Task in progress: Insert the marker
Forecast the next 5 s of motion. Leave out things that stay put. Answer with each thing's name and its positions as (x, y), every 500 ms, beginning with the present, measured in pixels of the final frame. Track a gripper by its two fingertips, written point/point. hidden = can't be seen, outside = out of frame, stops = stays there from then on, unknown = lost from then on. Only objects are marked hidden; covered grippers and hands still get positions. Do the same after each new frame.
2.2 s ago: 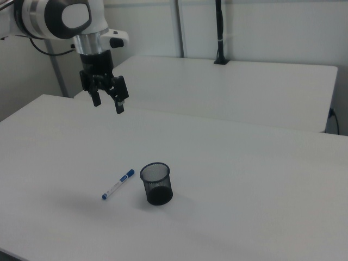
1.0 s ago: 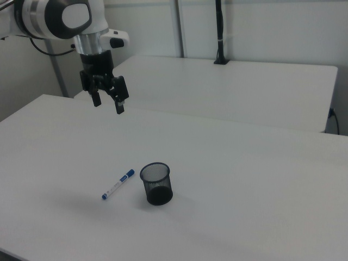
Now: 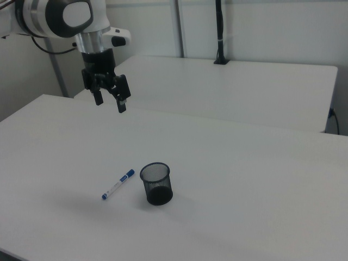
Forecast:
gripper: (123, 111)/(102, 104) (123, 111)/(102, 104) (123, 111)/(102, 104) (123, 121)/(100, 114) (117, 138)/(97, 132) (126, 147)/(107, 141) (129, 152)/(111, 147) (137, 165)/(120, 160) (138, 170)/(124, 166) (132, 175)/(120, 172) (131, 178)/(123, 177)

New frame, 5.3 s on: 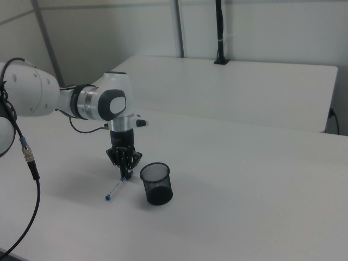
blue and white marker: (120, 185) (128, 163) (136, 141) (145, 137) (154, 145) (162, 152) (161, 156) (160, 160) (158, 165) (158, 171) (158, 177)
gripper: (129, 178)/(125, 177) (132, 166)/(128, 165) (145, 134)/(142, 133) (153, 119)/(149, 118) (168, 130)/(164, 129) (173, 139)/(170, 138) (172, 145)/(168, 144) (170, 149)/(167, 148) (169, 153)/(165, 152) (174, 156)/(158, 151) (166, 143)/(144, 135)

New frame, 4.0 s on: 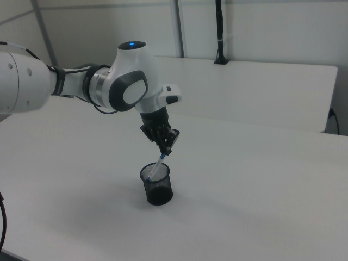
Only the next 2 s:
blue and white marker: (158, 164) (158, 170) (158, 176) stops
gripper: (169, 153)/(166, 152) (173, 156)/(158, 151) (168, 146)/(146, 139) (150, 123)/(127, 117) (143, 112)/(120, 106)

